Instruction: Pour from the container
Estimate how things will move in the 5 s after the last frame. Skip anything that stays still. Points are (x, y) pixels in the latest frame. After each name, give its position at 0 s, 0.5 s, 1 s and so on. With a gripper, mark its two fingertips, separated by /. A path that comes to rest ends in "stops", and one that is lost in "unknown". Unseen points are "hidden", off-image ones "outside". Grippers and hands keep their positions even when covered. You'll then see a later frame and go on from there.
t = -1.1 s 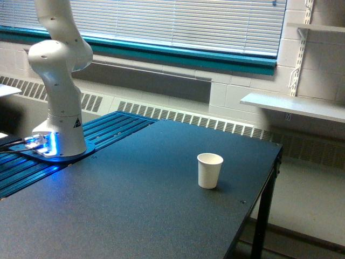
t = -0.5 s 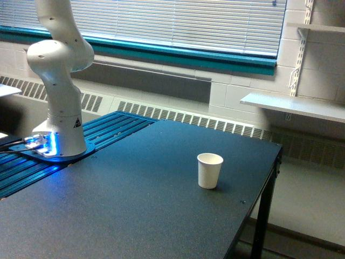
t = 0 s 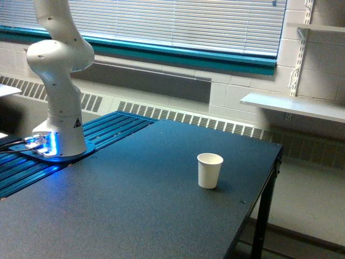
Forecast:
clear plastic container of nuts: hidden (251, 0) (240, 19) (226, 46) (214, 68) (204, 87) (196, 101) (189, 114) (183, 123) (181, 128) (184, 130)
gripper: outside outside (237, 22)/(237, 23) (220, 51)/(220, 51) (210, 71)/(210, 71) (201, 90)/(201, 91) (193, 105)/(193, 105) (187, 116)/(187, 116) (181, 126)/(181, 126) (179, 130)/(179, 131) (181, 133)/(182, 133)

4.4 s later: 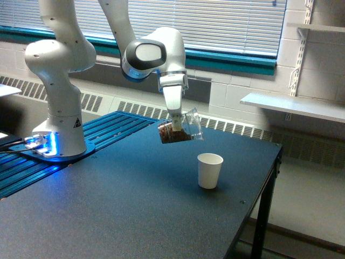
clear plastic container of nuts: (181, 127) (183, 130) (186, 132) (187, 134) (188, 134) (189, 135) stops
gripper: (179, 130)/(179, 130) (180, 133)/(181, 133) (185, 133)/(185, 134) (184, 136)/(184, 136) (187, 135)/(187, 135) stops

